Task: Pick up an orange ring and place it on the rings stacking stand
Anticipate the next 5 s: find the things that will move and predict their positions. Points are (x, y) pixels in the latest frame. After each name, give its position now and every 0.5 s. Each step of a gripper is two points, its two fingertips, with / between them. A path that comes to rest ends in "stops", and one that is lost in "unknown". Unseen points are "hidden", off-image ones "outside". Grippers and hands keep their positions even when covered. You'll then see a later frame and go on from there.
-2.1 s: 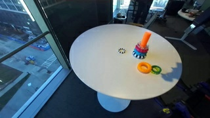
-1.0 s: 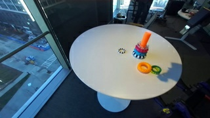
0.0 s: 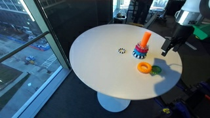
orange ring: (144, 68) (144, 68) (144, 68) (144, 68) (144, 68) (144, 68) (144, 68) (144, 67) (144, 65) (143, 60) (145, 49)
gripper: (174, 51)/(164, 56) (168, 54)/(158, 59) (167, 55)/(157, 60) (162, 58)/(153, 63) (157, 60)/(148, 65) (153, 60)/(144, 65) (151, 60)/(143, 65) (151, 61)/(144, 65) (148, 63)/(146, 64) (146, 59)/(145, 60) (148, 49)/(147, 49)

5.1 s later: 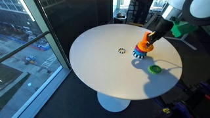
orange ring: (145, 47) (148, 38) (150, 30) (151, 28) (150, 30) (149, 32) (148, 33) (148, 33) (148, 34) (147, 36) (144, 43)
gripper: (149, 45)/(148, 46) (152, 34)/(150, 35) (155, 28)/(153, 28) (155, 27)/(153, 28) (153, 30)/(151, 30) (153, 32)/(151, 32) (154, 32)/(149, 32) (159, 31)/(148, 32) (163, 29)/(151, 30) (165, 29)/(154, 30) (164, 33)/(153, 34)

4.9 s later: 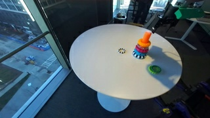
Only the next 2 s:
gripper: (165, 32)/(153, 33) (166, 34)/(154, 35) (175, 37)/(164, 39) (183, 39)/(171, 41) (192, 34)/(181, 37)

